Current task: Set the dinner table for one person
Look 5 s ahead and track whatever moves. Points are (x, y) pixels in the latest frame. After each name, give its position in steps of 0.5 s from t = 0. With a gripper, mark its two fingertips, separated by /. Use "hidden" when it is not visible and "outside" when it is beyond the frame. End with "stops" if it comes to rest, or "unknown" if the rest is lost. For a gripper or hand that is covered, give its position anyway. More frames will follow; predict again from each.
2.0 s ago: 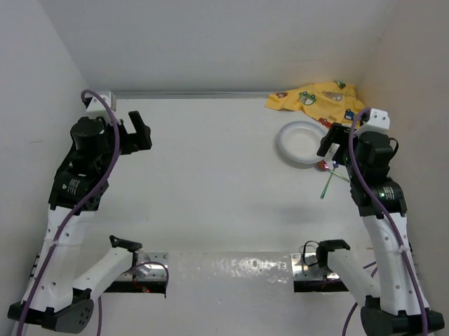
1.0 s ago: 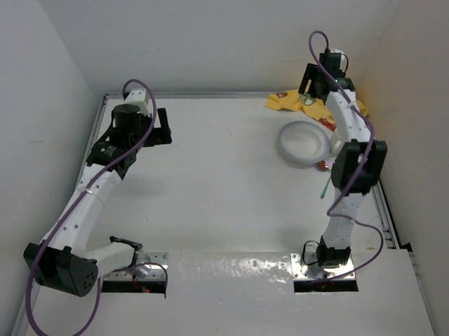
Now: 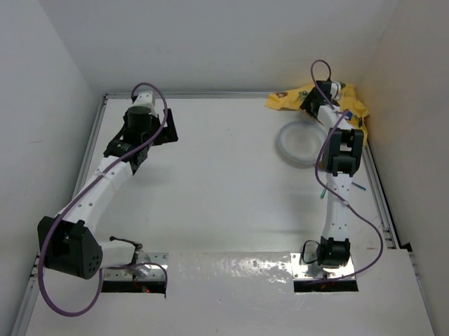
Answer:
yellow car-print placemat: (321, 104) (318, 103) (288, 103) (218, 130) (231, 169) (235, 179) (235, 179) (235, 179) (235, 179) (234, 179) (225, 180)
robot's left gripper: (149, 133)/(175, 129) (149, 134)/(175, 131) (143, 132)/(170, 128) (130, 147)/(157, 141) (134, 166)/(160, 160) (158, 171)/(177, 163) (173, 158)/(188, 150) (175, 155)/(191, 149) (180, 161)/(187, 159) (183, 158)/(183, 158) (157, 148)/(158, 148)
robot's right gripper: (305, 108)/(315, 115) (302, 108)/(302, 108) (253, 93)/(253, 93) (231, 131)/(231, 131) (230, 204)/(239, 199) (252, 152)/(269, 148) (254, 154)/(267, 151) (254, 160)/(268, 156) (257, 171)/(271, 168) (263, 179)/(277, 177) (274, 196)/(284, 195)

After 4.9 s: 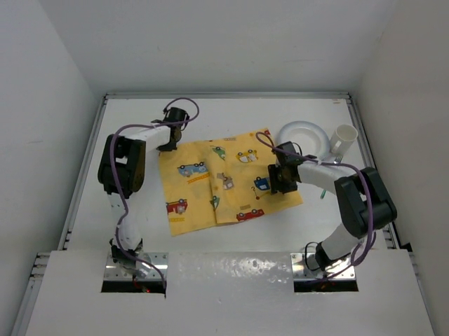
yellow car-print placemat: (226, 181) (216, 174) (215, 174) (215, 174) (215, 174) (215, 173) (214, 171) (213, 169) stops
robot's left gripper: (161, 150)/(161, 150) (148, 131)/(153, 133) (146, 131)/(163, 130) (152, 153)/(169, 150) (156, 155)/(172, 152) (157, 146)/(173, 143) (158, 140)/(174, 136) (158, 136)/(174, 133) (154, 133)/(171, 129) (140, 121)/(160, 115) (138, 133)/(159, 128)
robot's right gripper: (273, 193)/(283, 192) (281, 209)/(292, 209) (265, 154)/(277, 153) (258, 159)/(273, 157) (255, 156)/(272, 153) (255, 148)/(272, 146) (253, 142)/(271, 140) (254, 138)/(272, 136) (254, 139)/(272, 137) (252, 136)/(270, 134) (251, 132)/(270, 130)

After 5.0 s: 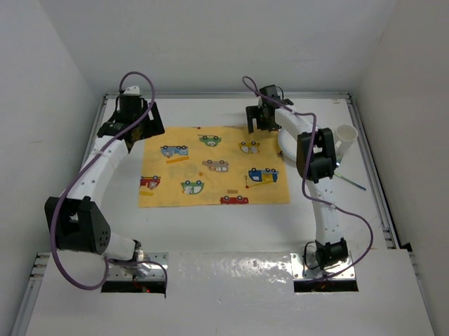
white plate: (303, 142) (303, 142) (303, 142) (303, 142) (303, 142) (303, 141) (300, 137) (286, 128) (253, 118) (216, 145) (214, 153)
robot's left gripper: (138, 133)/(159, 128) (134, 137)/(156, 131) (140, 155)/(162, 149) (142, 162)/(164, 156) stops
robot's right gripper: (251, 132)/(270, 130) (259, 134)/(279, 134) (284, 144)/(304, 154) (298, 159)/(307, 176) (298, 155)/(301, 172) (297, 153)/(297, 164) (299, 152)/(299, 153) (290, 147)/(290, 148) (262, 118)/(262, 118) (231, 152)/(232, 153) (231, 159)/(231, 159)

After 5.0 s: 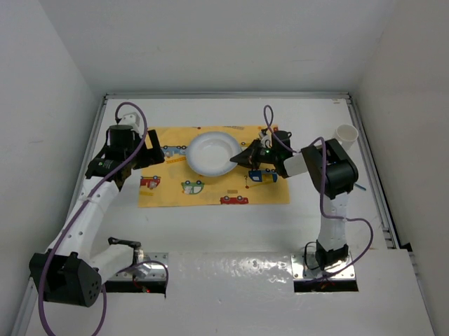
white mug: (343, 139) (343, 139) (343, 139) (343, 139) (343, 139) (343, 139) (339, 137) (302, 122) (282, 119) (270, 126) (266, 129)
robot's left gripper: (140, 159)/(163, 154) (139, 159)/(163, 155) (139, 159)/(163, 154) (140, 159)/(163, 154) (143, 161)/(167, 156) (146, 162)/(169, 158) (147, 162)/(170, 157) (148, 162)/(171, 158) (147, 161)/(169, 157) stops
robot's right gripper: (230, 160)/(231, 160) (229, 163)/(230, 165) (237, 159)/(244, 165) (291, 121)/(304, 124) (330, 127)/(342, 128) (336, 131)/(344, 132) (334, 134)/(335, 134) (297, 120)/(298, 119) (277, 118)/(278, 118) (265, 129)/(265, 128) (262, 133)/(262, 131)

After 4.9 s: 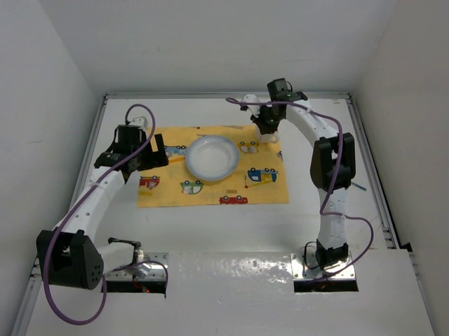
iridescent spoon: (340, 175) (340, 175) (340, 175) (340, 175) (340, 175) (336, 175) (331, 171) (316, 161) (275, 167) (259, 169) (257, 171)
iridescent fork: hidden hidden (331, 176) (331, 176) (331, 176) (328, 174) (323, 173) (321, 174) (321, 174) (321, 174) hidden
robot's left gripper: (145, 164)/(168, 160) (145, 164)/(168, 160) (145, 162)/(168, 158) (149, 168)/(171, 166) (151, 171)/(173, 170) (150, 171)/(172, 170) (150, 171)/(172, 170) (147, 171)/(169, 169) (143, 174)/(166, 170) stops
robot's right gripper: (262, 133)/(262, 131) (259, 129)/(266, 115) (316, 121)/(330, 115) (331, 170)/(341, 169) (334, 178)/(343, 175) (331, 172)/(336, 170) (325, 173)/(325, 173) (314, 153)/(315, 152) (271, 157)/(272, 157) (258, 162)/(259, 162) (257, 167)/(258, 167)

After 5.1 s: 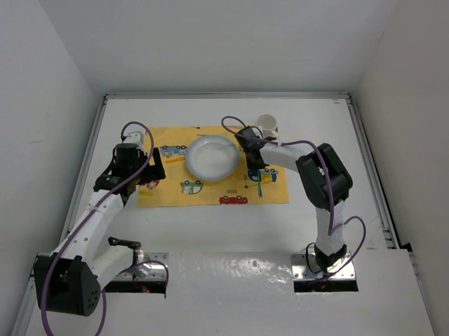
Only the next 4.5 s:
iridescent fork: hidden hidden (321, 174) (321, 174) (321, 174) (321, 173) (286, 171) (237, 169) (191, 168) (178, 172)
robot's left gripper: (140, 174)/(163, 170) (140, 174)/(163, 170) (140, 174)/(163, 170) (140, 174)/(163, 170) (140, 174)/(163, 170) (139, 174)/(163, 170) (139, 175)/(163, 170) (133, 170)/(156, 163) (116, 161)/(143, 152) (116, 169)/(142, 159)
robot's right gripper: (258, 167)/(258, 167) (254, 166)/(259, 165) (279, 152)/(283, 153) (319, 175)/(325, 178) (322, 171)/(328, 174) (325, 168)/(325, 169) (313, 147)/(313, 147) (243, 138)/(244, 138) (190, 155)/(191, 154) (172, 159)/(173, 159)

